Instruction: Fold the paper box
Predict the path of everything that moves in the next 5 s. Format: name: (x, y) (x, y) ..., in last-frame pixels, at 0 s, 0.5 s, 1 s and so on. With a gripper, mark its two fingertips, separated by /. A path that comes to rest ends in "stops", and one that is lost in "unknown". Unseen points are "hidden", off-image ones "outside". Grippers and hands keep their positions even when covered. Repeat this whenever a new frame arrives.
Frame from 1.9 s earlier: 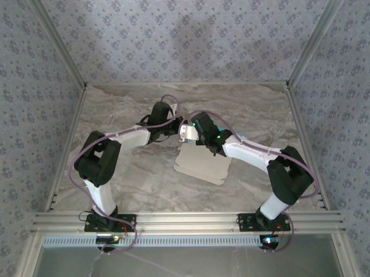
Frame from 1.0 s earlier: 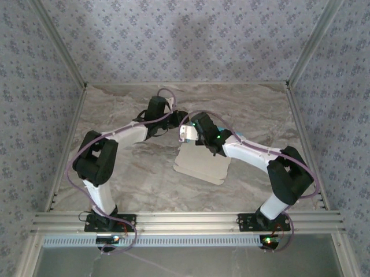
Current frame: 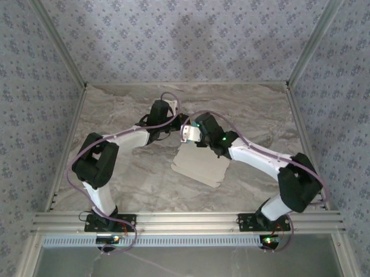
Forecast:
blue and white paper box: (206, 155) (206, 155) (206, 155) (206, 155) (207, 156) (208, 156) (208, 156) (210, 155) (212, 154) stops
robot's right gripper: (198, 134)/(199, 125) (223, 118)/(231, 114) (240, 141)/(244, 144) (239, 142)/(241, 145) (232, 147)/(233, 148) (238, 137)/(241, 140) (232, 136)/(236, 141) (230, 134)/(233, 140) (229, 130)/(230, 133) (229, 128)/(229, 128) (228, 127)/(232, 135)

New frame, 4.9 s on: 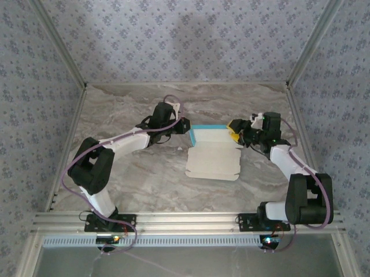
robot's left gripper: (189, 124)/(190, 124) (188, 124)/(190, 124) (191, 125)/(192, 125) (193, 124)/(194, 124) (194, 124)/(195, 124) (194, 124)/(195, 124) (194, 124)/(195, 124) (192, 124)/(193, 124) (185, 121)/(190, 121) (184, 126)/(192, 125) (187, 135)/(193, 134)
robot's right gripper: (227, 126)/(229, 132) (241, 135)/(247, 139) (239, 151)/(244, 155) (240, 146)/(247, 151) (240, 145)/(244, 149) (235, 139)/(239, 141) (232, 139)/(233, 140) (229, 137)/(230, 138) (229, 147)/(232, 149) stops

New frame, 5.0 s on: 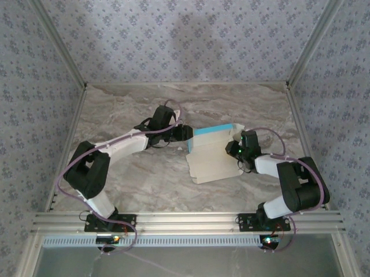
blue and white paper box: (214, 153) (213, 152) (211, 153) (210, 157) (209, 161) (206, 164) (206, 165) (206, 164) (205, 162) (203, 157) (202, 154)
robot's left gripper: (187, 135)/(193, 134) (185, 131)/(189, 131) (182, 129)/(186, 129) (188, 133)/(193, 134) (188, 134)/(192, 135) (189, 134)/(192, 135) (188, 134)/(191, 135) (187, 133)/(190, 134) (187, 133)/(190, 134) (185, 132)/(189, 133) (180, 132)/(184, 132)
robot's right gripper: (228, 146)/(230, 148) (228, 139)/(235, 143) (239, 142)/(240, 143) (244, 134)/(248, 136) (244, 145)/(246, 149) (232, 148)/(233, 151) (241, 137)/(248, 144) (234, 150)/(243, 151) (237, 154)/(240, 154) (233, 144)/(233, 144) (225, 136)/(228, 139)

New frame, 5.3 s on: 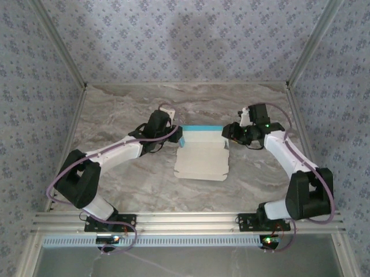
blue and white paper box: (202, 153) (209, 158) (209, 158) (202, 157) (193, 157) (193, 157) (193, 157) (192, 156) (191, 156) (188, 157) (183, 159)
robot's left gripper: (178, 130)/(181, 130) (180, 134)/(183, 134) (179, 127)/(184, 128) (184, 116)/(191, 117) (175, 124)/(187, 125) (171, 124)/(186, 127) (172, 129)/(186, 132) (171, 129)/(184, 131) (171, 128)/(183, 130) stops
robot's right gripper: (222, 134)/(229, 137) (234, 128)/(239, 130) (256, 140)/(258, 142) (238, 148)/(241, 149) (228, 148)/(232, 148) (228, 149)/(231, 149) (228, 148)/(231, 148) (240, 140)/(242, 141) (221, 143)/(224, 143) (214, 146)/(218, 144) (209, 149)/(215, 146)

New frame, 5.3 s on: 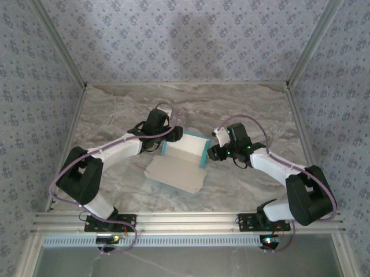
blue and white paper box: (180, 160) (182, 156) (184, 150) (185, 151) (186, 152) (186, 153) (187, 154) stops
robot's left gripper: (168, 130)/(180, 131) (173, 130)/(184, 131) (173, 130)/(184, 130) (174, 133)/(185, 134) (177, 134)/(187, 134) stops
robot's right gripper: (208, 152)/(214, 149) (210, 152)/(214, 154) (207, 152)/(211, 155) (208, 155)/(210, 158) (208, 155)/(211, 159) (210, 157)/(211, 159) (211, 156)/(212, 157) (208, 159)/(211, 162) (212, 159)/(215, 162) (222, 164)/(222, 165) (213, 169)/(217, 172)

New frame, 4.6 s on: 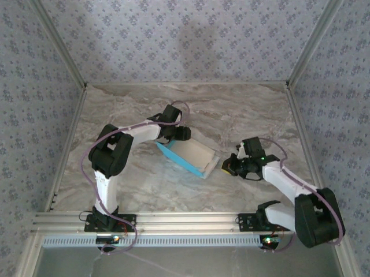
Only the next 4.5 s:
blue and white paper box: (189, 156) (188, 156) (187, 155) (186, 154) (186, 154) (185, 152) (184, 149) (182, 147) (180, 148) (182, 153)
robot's left gripper: (178, 136)/(188, 136) (178, 136)/(188, 136) (178, 136)/(188, 136) (178, 135)/(188, 135) (178, 135)/(188, 135) (178, 135)/(188, 134) (178, 130)/(188, 130) (164, 102)/(179, 103) (132, 120)/(143, 114) (178, 117)/(183, 114)
robot's right gripper: (221, 168)/(222, 168) (211, 166)/(216, 169) (207, 161)/(212, 165) (206, 160)/(212, 164) (203, 159)/(209, 163) (206, 161)/(208, 163) (208, 162)/(209, 163) (211, 146)/(211, 146) (207, 136)/(208, 135) (205, 140)/(206, 140)

